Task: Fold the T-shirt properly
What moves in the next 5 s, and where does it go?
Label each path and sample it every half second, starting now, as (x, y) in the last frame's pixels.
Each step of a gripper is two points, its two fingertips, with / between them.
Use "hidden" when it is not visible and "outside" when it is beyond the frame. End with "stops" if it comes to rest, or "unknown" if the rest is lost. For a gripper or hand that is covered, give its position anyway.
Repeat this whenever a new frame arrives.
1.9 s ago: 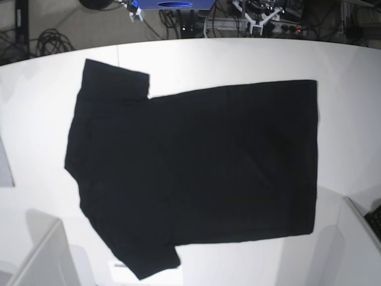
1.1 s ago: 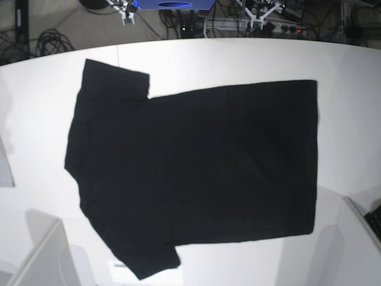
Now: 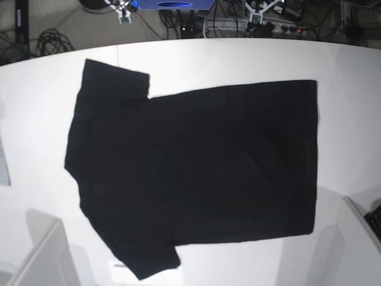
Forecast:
robot's left gripper: (251, 8)/(251, 8) (264, 16)/(264, 16) (271, 10)/(271, 10) (292, 27)/(292, 27) (292, 39)/(292, 39) (312, 46)/(308, 46) (321, 48)/(316, 49) (328, 51)/(309, 53) (329, 54)/(314, 59) (328, 62)/(314, 67) (321, 69)/(307, 74)
robot's right gripper: (131, 1)/(131, 1) outside outside (67, 28)/(67, 28) (81, 70)/(73, 65) (70, 102)/(65, 96) (79, 101)/(73, 91) (63, 97)/(57, 87) (80, 98)/(72, 90) (89, 95)/(80, 89) (95, 93)/(85, 88)

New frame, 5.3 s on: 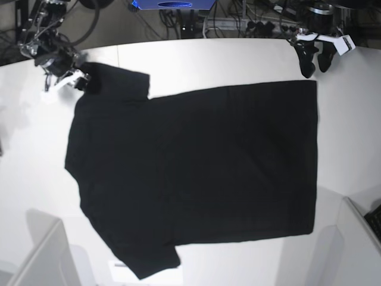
black T-shirt: (189, 166) (189, 166) (189, 166) (189, 166) (189, 166) (189, 166) (189, 166) (187, 159) (190, 150) (192, 145) (192, 148)
robot's left gripper: (321, 71)/(307, 76) (325, 66)/(315, 74) (334, 80)/(325, 90) (327, 83)/(317, 92) (321, 88)/(312, 98) (310, 92)/(306, 97) (304, 92)/(304, 92) (310, 92)/(309, 92) (323, 81)/(322, 82) (321, 87)/(320, 88) (319, 101)/(318, 101)
robot's right gripper: (94, 91)/(89, 88) (93, 90)/(93, 89) (93, 90)/(93, 90) (94, 91)/(93, 90) (94, 91)/(93, 91) (94, 91)/(93, 91) (93, 91)/(93, 91) (90, 77)/(90, 77) (93, 60)/(92, 59) (90, 81)/(90, 81) (87, 109)/(87, 109)

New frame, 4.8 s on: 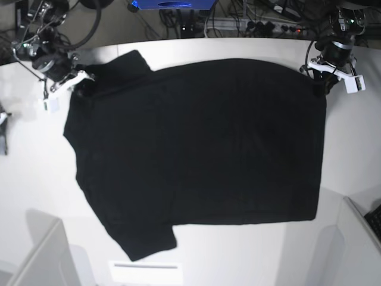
black T-shirt: (192, 147) (192, 150) (193, 161) (193, 167) (193, 168) stops
robot's left gripper: (318, 96)/(317, 96) (315, 106)/(315, 106) (318, 110)/(318, 111) (319, 121)/(319, 121) (323, 124)/(322, 124) (323, 129)/(323, 129) (323, 132)/(322, 132) (323, 134)/(323, 134) (332, 132)/(319, 144) (355, 121)/(342, 136) (354, 95)/(341, 108)
robot's right gripper: (88, 97)/(88, 97) (90, 117)/(90, 117) (87, 133)/(86, 133) (86, 142)/(86, 142) (101, 155)/(101, 155) (99, 157)/(99, 156) (97, 162)/(96, 162) (100, 160)/(99, 159) (102, 165)/(95, 160) (68, 169)/(62, 162) (80, 124)/(70, 111)

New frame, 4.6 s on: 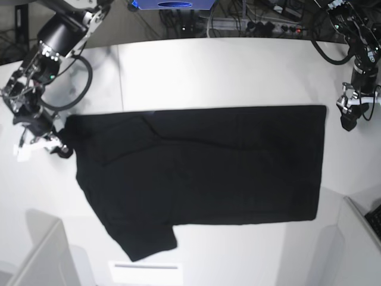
black T-shirt: (193, 170) (193, 170) (193, 170) (193, 170) (193, 170) (193, 164) (191, 143) (192, 128) (194, 119) (196, 117) (199, 114)
robot's left gripper: (359, 115)/(348, 130) (348, 96)/(335, 108) (329, 104)/(318, 117) (323, 111)/(319, 115) (321, 112)/(320, 112) (327, 109)/(326, 110) (328, 92)/(327, 92) (327, 71)/(326, 71) (326, 60)/(326, 61) (325, 55)/(324, 56) (351, 48)/(337, 60)
robot's right gripper: (65, 161)/(59, 154) (75, 120)/(68, 107) (76, 115)/(70, 101) (77, 131)/(72, 118) (76, 134)/(72, 122) (74, 121)/(74, 120) (67, 91)/(67, 90) (68, 76)/(67, 75) (68, 69)/(67, 68) (68, 69)/(67, 69) (69, 71)/(61, 61)

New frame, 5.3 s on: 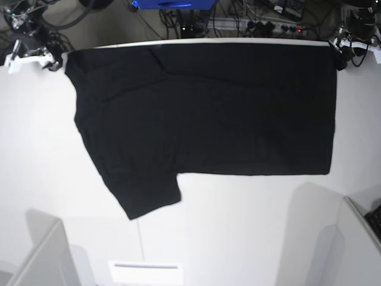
robot's left gripper: (356, 57)/(338, 69) (359, 81)/(359, 81) (352, 81)/(352, 82) (354, 81)/(353, 81) (353, 81)/(353, 81) (353, 81)/(353, 81) (353, 81)/(353, 81) (355, 88)/(355, 88) (380, 137)/(363, 149) (350, 162)/(332, 168) (337, 171)/(318, 177)
robot's right gripper: (53, 71)/(46, 60) (73, 121)/(63, 115) (105, 176)/(88, 170) (106, 200)/(87, 192) (114, 198)/(96, 191) (124, 198)/(105, 191) (120, 196)/(107, 191) (115, 192)/(114, 192) stops

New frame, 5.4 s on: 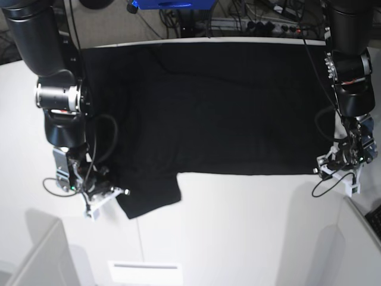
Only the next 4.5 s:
black T-shirt: (199, 114) (199, 114) (199, 114) (199, 114) (198, 114) (197, 113) (196, 111) (194, 109) (193, 104) (195, 96)
robot's left gripper: (337, 170)/(319, 176) (330, 171)/(312, 175) (323, 171)/(322, 171) (318, 167)/(317, 168) (322, 165)/(321, 165) (318, 166)/(317, 166) (328, 154)/(327, 154) (324, 143)/(323, 143) (324, 134)/(323, 134) (329, 121)/(328, 121)
robot's right gripper: (115, 192)/(114, 192) (115, 192)/(115, 192) (115, 193)/(115, 193) (113, 198)/(113, 198) (112, 190)/(111, 190) (111, 193)/(111, 193) (112, 184)/(112, 184) (103, 181)/(102, 181) (102, 171)/(101, 171) (93, 157)/(93, 157)

